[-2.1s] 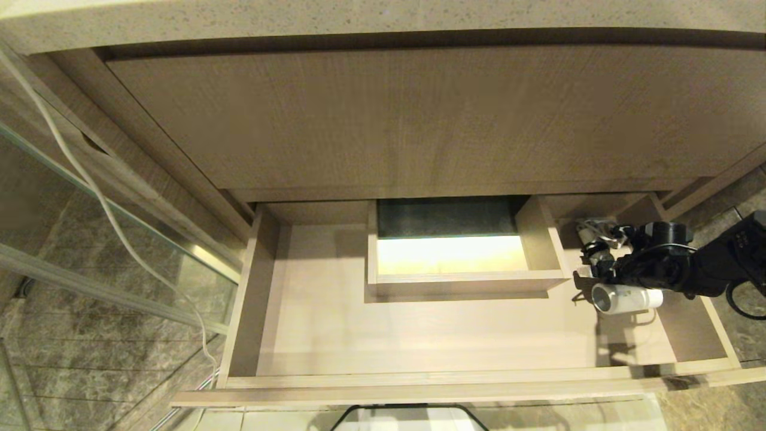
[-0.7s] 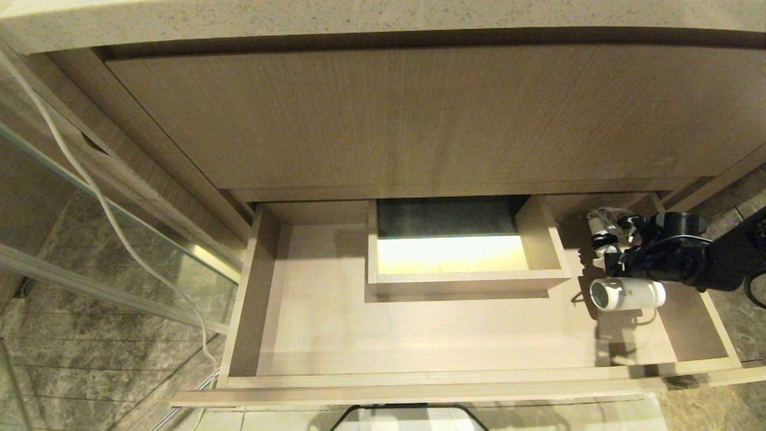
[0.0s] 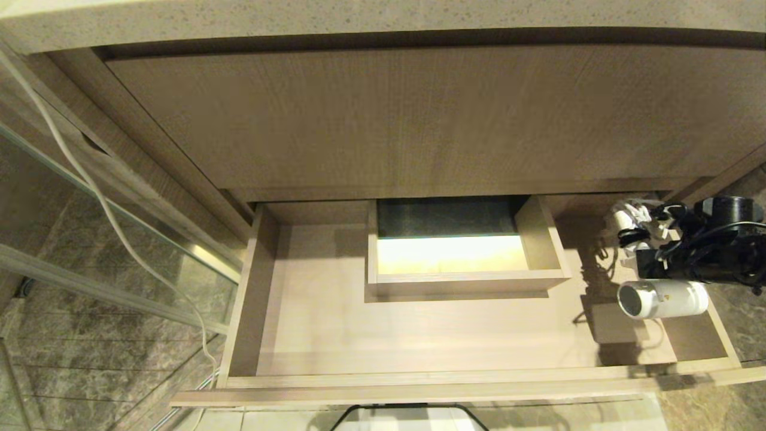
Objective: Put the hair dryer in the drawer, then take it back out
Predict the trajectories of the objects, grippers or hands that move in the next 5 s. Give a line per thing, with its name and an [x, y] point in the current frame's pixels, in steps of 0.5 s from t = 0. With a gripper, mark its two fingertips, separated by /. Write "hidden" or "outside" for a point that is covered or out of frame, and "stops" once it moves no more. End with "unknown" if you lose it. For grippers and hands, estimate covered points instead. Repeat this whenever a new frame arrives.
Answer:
white hair dryer: [650, 266] [697, 266] [719, 249] [747, 252] [764, 259] [765, 266] stops
light wooden drawer: [467, 299] [467, 299] [467, 299] [467, 299] [467, 299] [467, 299] [467, 299] [460, 304] [456, 312] [452, 317] [449, 319]
robot's right gripper: [625, 265]/[645, 264] [668, 269]/[693, 266] [681, 245]/[707, 243] [723, 253]/[753, 249] [746, 270]/outside [758, 273]/outside [756, 279]/outside [758, 282]/outside [759, 280]/outside [758, 280]/outside [752, 277]/outside

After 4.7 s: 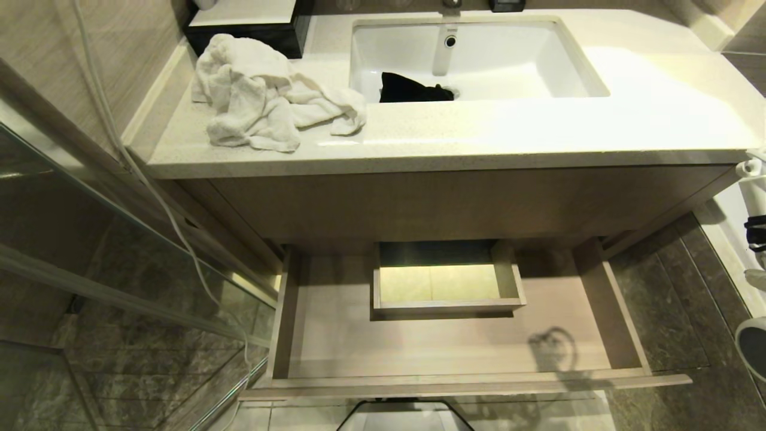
white hair dryer: [765, 272] [765, 265] [765, 259] [765, 255] [765, 225] [765, 189] [765, 176] [760, 180] [755, 184] stops
light wooden drawer: [450, 317] [449, 320] [450, 327] [452, 344] [455, 371] [458, 394] stops
robot's right gripper: [756, 279]/outside [750, 273]/outside [748, 271]/outside [746, 266]/outside [748, 235]/outside [756, 190]/outside [764, 178]/outside [735, 180]/[764, 169] [726, 181]/outside [762, 162]/outside outside

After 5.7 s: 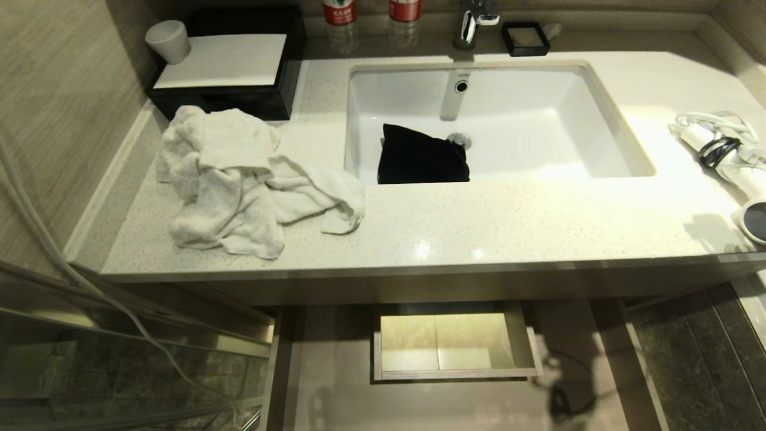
white hair dryer: [749, 181] [717, 146] [693, 113] [682, 89] [670, 66] [677, 43] [700, 12] hidden hidden hidden hidden
light wooden drawer: [458, 390] [453, 356] [450, 327] [449, 305] [448, 284] [449, 272] [452, 265] [457, 269] [462, 276] [464, 287] [467, 294]
robot's right gripper: outside outside outside outside outside outside outside outside outside [751, 378]/[752, 377] [730, 399]/[731, 398]

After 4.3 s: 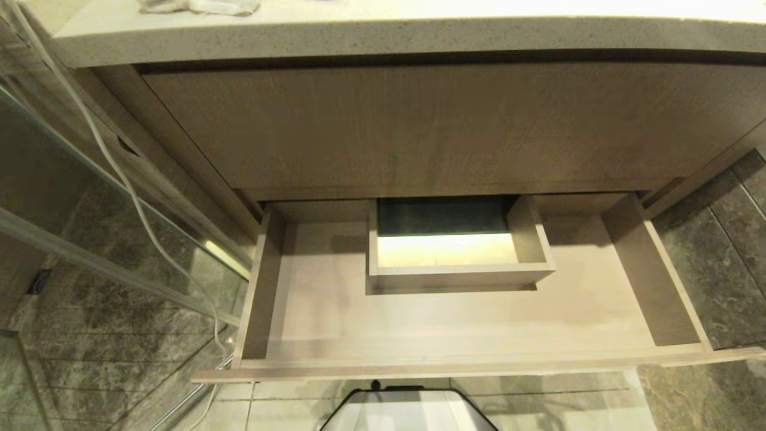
light wooden drawer: [463, 285] [467, 292] [469, 299] [467, 286] [465, 269] [459, 226] [456, 198] [455, 189] [454, 185] [451, 166] [450, 160]
robot's right gripper: [757, 367]/[759, 367] [738, 389]/[739, 389] [717, 415]/[719, 414] [702, 408]/[704, 407] [691, 368]/[693, 368] [693, 273]/[695, 273] [690, 273]/[692, 273] [671, 263]/[672, 263] [654, 242]/[655, 242] [645, 216]/[646, 216] [649, 220]/[650, 220]

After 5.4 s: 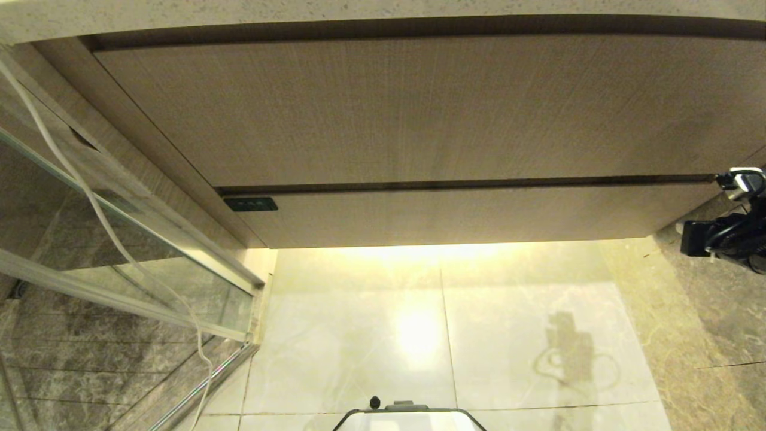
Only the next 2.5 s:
robot's right gripper: [680, 229]/[682, 229] [744, 322]/[746, 322] outside outside outside outside

